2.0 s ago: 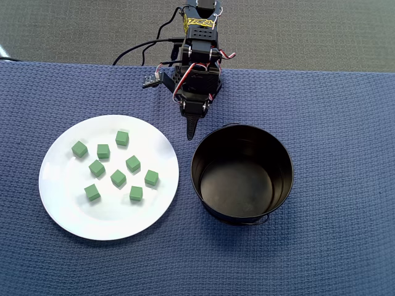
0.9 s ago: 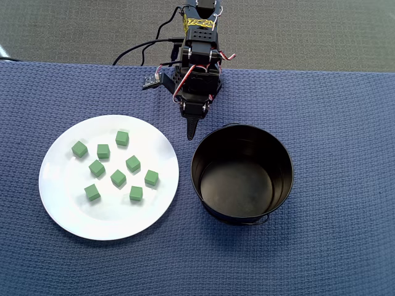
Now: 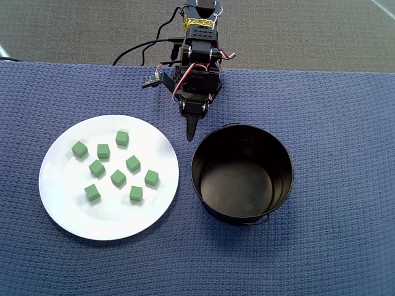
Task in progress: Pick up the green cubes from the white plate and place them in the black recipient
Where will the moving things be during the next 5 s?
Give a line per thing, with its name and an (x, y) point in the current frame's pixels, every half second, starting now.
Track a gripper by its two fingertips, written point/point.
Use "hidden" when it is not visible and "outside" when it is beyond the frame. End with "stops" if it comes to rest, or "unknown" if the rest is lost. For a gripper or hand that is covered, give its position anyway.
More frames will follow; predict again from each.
green cube: (118, 178) (118, 178) (118, 178) (118, 178) (118, 178) (118, 178) (118, 178) (119, 177) (127, 163) (207, 157) (232, 174)
gripper: (190, 136)/(190, 137) (159, 144)/(158, 149) (109, 169)/(104, 176) (118, 172)/(112, 182) (122, 170)/(117, 179) (120, 168)/(114, 175) (122, 174)/(118, 179) (124, 175)/(123, 177) (124, 162)/(122, 164) (209, 154)/(209, 156) (240, 175)/(243, 188)

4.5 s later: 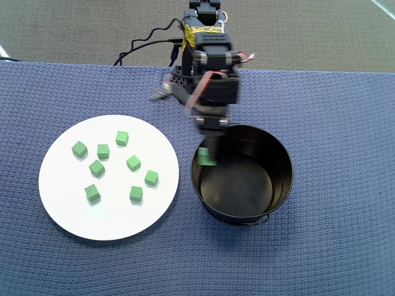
green cube: (207, 157) (232, 174) (243, 181) stops
green cube: (136, 194) (136, 194) (136, 194) (136, 194) (136, 194) (136, 193) (135, 191) (135, 189) (133, 165) (232, 142) (218, 182)
gripper: (209, 154)/(209, 156) (240, 175)/(243, 188) (218, 158)/(219, 166) (131, 174)/(131, 174) (131, 180)/(128, 193) (140, 181)/(140, 193) (135, 182)/(134, 190) (133, 183)/(133, 185) (132, 162)/(131, 164) (227, 139)/(228, 141) (229, 158)/(235, 174)

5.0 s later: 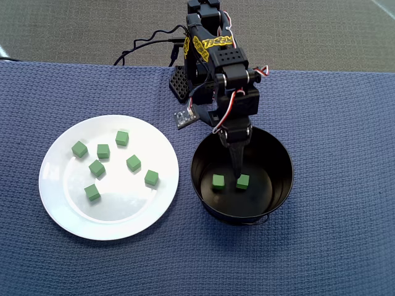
green cube: (151, 178) (151, 178) (151, 178) (151, 178) (151, 178) (151, 178) (148, 170) (152, 165) (193, 178) (233, 191) (241, 194)
gripper: (229, 158)/(235, 174) (166, 152)/(160, 163) (141, 164)/(136, 177) (150, 161)/(148, 175) (145, 170)/(143, 183) (151, 169)/(149, 180) (153, 171)/(153, 173) (150, 158)/(149, 160) (230, 169)/(230, 171) (225, 171)/(227, 186) (143, 151)/(138, 168)

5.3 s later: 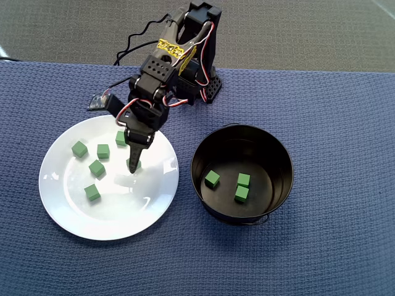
green cube: (243, 181) (243, 181) (243, 181) (243, 181) (243, 181) (243, 181) (243, 181) (243, 181) (252, 172) (257, 166) (257, 166)
green cube: (241, 194) (241, 194) (241, 194) (241, 194) (241, 194) (241, 194) (241, 194) (241, 194) (245, 198) (248, 202) (248, 202)
green cube: (133, 163) (133, 163) (133, 163) (133, 163) (133, 163) hidden (170, 135) (204, 152) (221, 180) (217, 190) (217, 190)
gripper: (139, 151)/(134, 168) (129, 151)/(136, 167) (126, 153)/(139, 166) (126, 155)/(138, 167) (125, 160)/(135, 169) (125, 163)/(127, 165) (143, 145)/(144, 147) (204, 151)/(205, 153) (227, 167)/(237, 183) (192, 142)/(198, 156) (131, 139)/(129, 141)

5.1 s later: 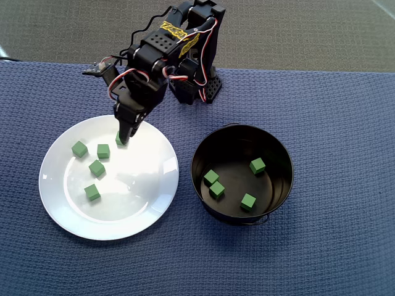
green cube: (122, 138) (122, 138) (122, 138) (122, 138) (122, 138) (122, 138) (121, 136) (126, 133) (156, 153) (203, 188) (221, 206)
gripper: (129, 138)/(129, 139) (111, 139)/(112, 146) (121, 136)/(124, 148) (122, 131)/(124, 142) (112, 133)/(112, 142) (119, 131)/(119, 140) (119, 133)/(120, 138) (122, 133)/(121, 135) (176, 142)/(176, 144) (221, 164)/(223, 173) (192, 156)/(198, 180)

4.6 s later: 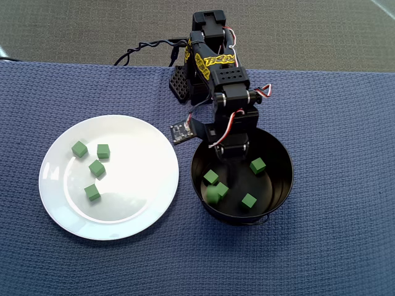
green cube: (212, 195) (223, 209) stops
green cube: (103, 151) (103, 151) (103, 151) (103, 151) (103, 151) (103, 148) (102, 145) (113, 143) (170, 151) (221, 163) hidden
gripper: (223, 164)/(228, 181) (173, 149)/(175, 173) (130, 141)/(128, 159) (122, 135)/(121, 150) (114, 139)/(112, 153) (106, 144)/(104, 156) (103, 144)/(103, 146) (104, 137)/(103, 139) (165, 140)/(165, 142) (221, 160)/(221, 162) (227, 158)/(239, 182)

